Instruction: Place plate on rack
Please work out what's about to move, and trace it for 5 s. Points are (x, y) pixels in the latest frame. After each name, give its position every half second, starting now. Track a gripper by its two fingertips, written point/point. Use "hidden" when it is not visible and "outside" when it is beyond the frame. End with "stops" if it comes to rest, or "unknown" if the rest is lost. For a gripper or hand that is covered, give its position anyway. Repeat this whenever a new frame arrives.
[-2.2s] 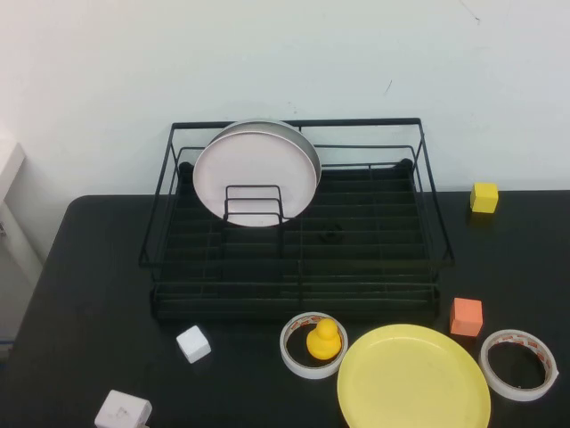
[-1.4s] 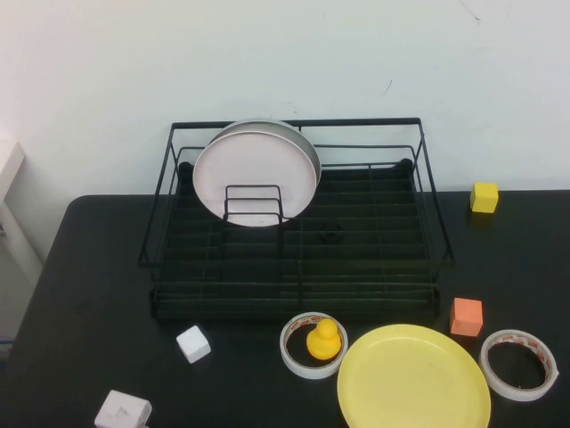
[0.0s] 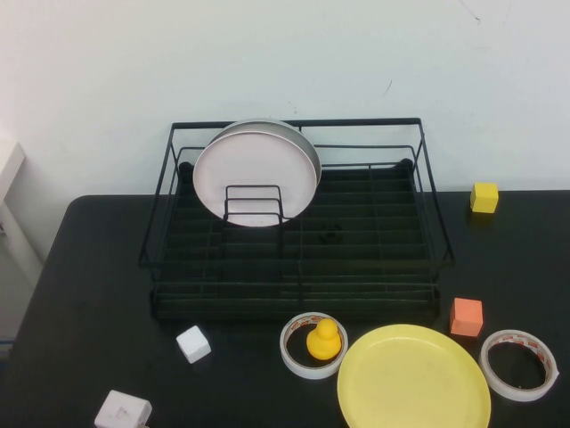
yellow plate: (414, 391) (414, 391) (414, 391) (414, 391) (414, 391) (414, 391) (413, 391) (409, 391) (405, 391) (402, 399) (399, 410)
robot's left gripper: outside outside outside outside (15, 380)/(15, 380) (37, 397)/(37, 397) (38, 398)/(39, 398) (38, 397)/(38, 397) (38, 396)/(39, 396) (40, 398)/(41, 398) (44, 397)/(44, 397)
robot's right gripper: outside outside outside outside outside (504, 398)/(511, 400) (481, 421)/outside (457, 418)/(477, 426) (461, 420)/(475, 425) (465, 406)/(474, 409) (467, 407)/(472, 408)

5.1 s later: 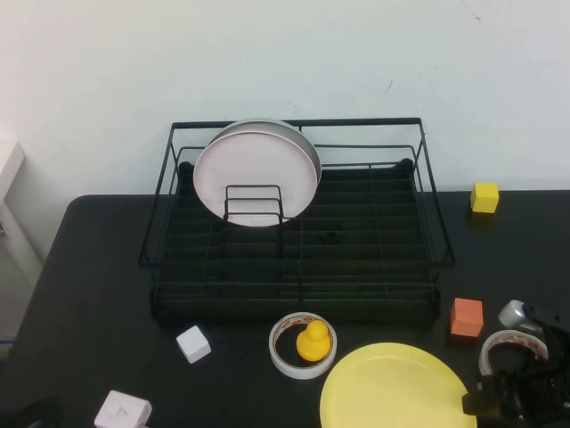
yellow plate: (398, 412) (398, 412) (398, 412) (397, 412) (392, 410) (389, 408) (390, 408) (391, 407) (355, 386) (277, 387) (209, 350)
robot's left gripper: (44, 397)/(44, 397) (45, 399)/(45, 399) (46, 399)/(46, 399) (46, 399)/(46, 399) (46, 399)/(46, 399) (46, 399)/(46, 399) (46, 399)/(46, 399) (44, 396)/(44, 396) (84, 399)/(84, 399) (103, 382)/(144, 369) (99, 402)/(138, 395)
robot's right gripper: (464, 406)/(474, 409) (457, 404)/(473, 408) (461, 420)/(474, 423) (462, 415)/(471, 417) (463, 377)/(471, 375) (450, 379)/(467, 375) (436, 389)/(452, 386) (444, 392)/(445, 392) (430, 340)/(430, 340) (334, 339)/(334, 339) (272, 251)/(272, 251)

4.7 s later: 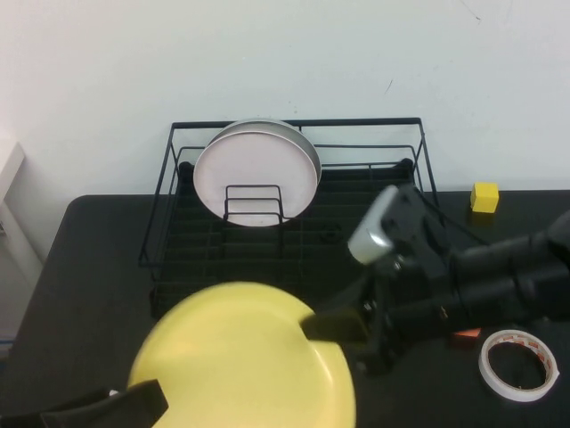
yellow plate: (241, 392) (200, 341) (173, 313) (145, 266) (112, 182) (153, 134) (208, 127) (229, 134) (251, 140) (258, 149) (264, 157)
robot's left gripper: (102, 388)/(145, 377) (109, 400)/(127, 397) (81, 361)/(86, 361) (34, 316)/(39, 317) outside (47, 121)/(51, 123) (147, 113)/(150, 115) (182, 133)/(184, 135) (198, 110)/(199, 112) (213, 130)/(214, 132) (213, 132)/(214, 134)
robot's right gripper: (305, 327)/(305, 327) (266, 242)/(267, 242) (254, 240)/(256, 235) (240, 208)/(249, 172) (366, 277)/(365, 273) (377, 298)/(377, 298) (366, 358)/(366, 357) (357, 403)/(357, 402) stops

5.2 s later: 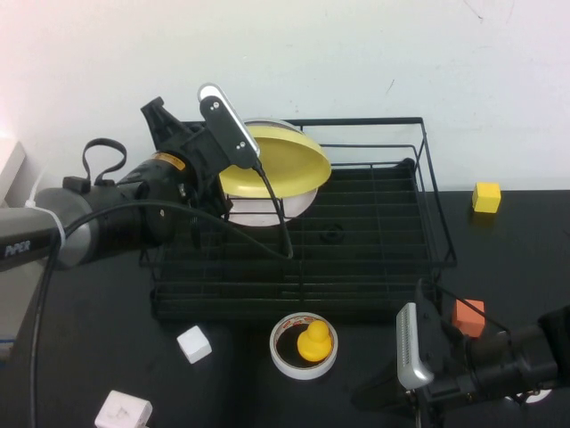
yellow plate: (266, 161) (262, 184) (255, 194) (255, 193) (262, 196) (259, 190) stops
robot's left gripper: (214, 136)/(215, 139) (219, 167)/(226, 177) (206, 116)/(232, 143) (219, 129)/(243, 157) (227, 154)/(252, 181) (225, 118)/(254, 136) (181, 77)/(195, 82) outside outside outside outside
robot's right gripper: (354, 401)/(354, 400) (354, 401)/(354, 400) (353, 401)/(353, 401) (353, 400)/(353, 400) (353, 400)/(353, 400) (353, 400)/(353, 400) (353, 400)/(353, 400) (347, 398)/(347, 398) (381, 320)/(381, 320) (455, 283)/(456, 283) outside

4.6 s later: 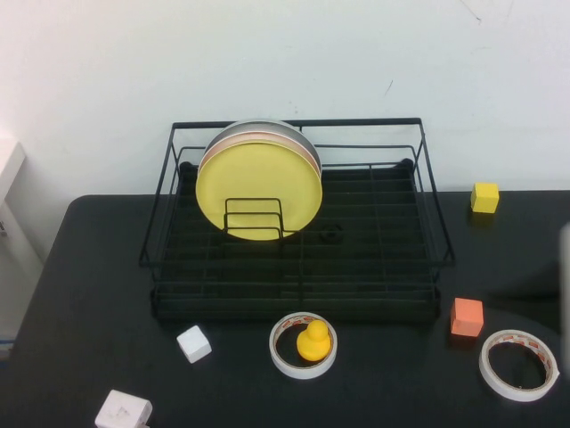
robot's right gripper: (487, 300)/(487, 299) outside outside outside stops

